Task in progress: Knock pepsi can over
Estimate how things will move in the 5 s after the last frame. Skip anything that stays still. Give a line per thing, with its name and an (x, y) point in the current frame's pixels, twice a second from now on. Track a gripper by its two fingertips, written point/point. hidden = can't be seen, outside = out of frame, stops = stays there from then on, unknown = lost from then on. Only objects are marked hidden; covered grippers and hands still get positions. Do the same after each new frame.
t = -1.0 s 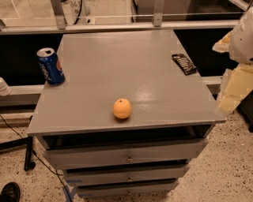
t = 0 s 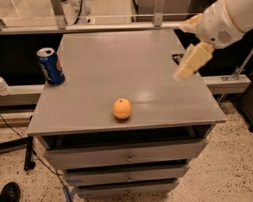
robot gripper with yellow fingers: (176, 78)/(180, 26) (156, 67)/(162, 20) (135, 56)/(144, 14) (121, 58)/(130, 18) (106, 61)/(117, 22) (93, 66)/(103, 30) (82, 68)/(92, 37) (71, 76)/(81, 44) (59, 83)/(69, 52) (45, 84)/(54, 55) (34, 79)/(44, 58)

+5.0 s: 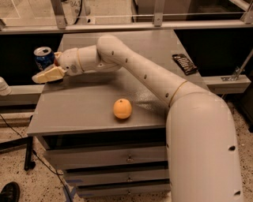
blue pepsi can: (49, 65) (54, 57) (60, 49) (64, 37) (74, 39) (87, 52) (98, 63) (100, 73) (102, 78) stops
robot gripper with yellow fingers: (34, 79)/(44, 58) (41, 71)/(49, 49) (47, 63)/(54, 41) (56, 54)/(60, 36) (74, 58)/(74, 44) (91, 71)/(91, 56) (104, 82)/(102, 65) (105, 91)/(104, 74) (106, 96)/(105, 79) (109, 96)/(105, 74) (111, 96)/(106, 68)

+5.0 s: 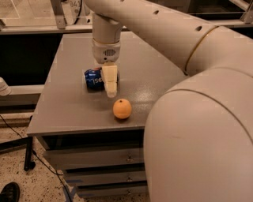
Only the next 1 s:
robot gripper with yellow fingers: (111, 96)/(106, 68) (113, 92)/(107, 55) (115, 86)/(106, 41)

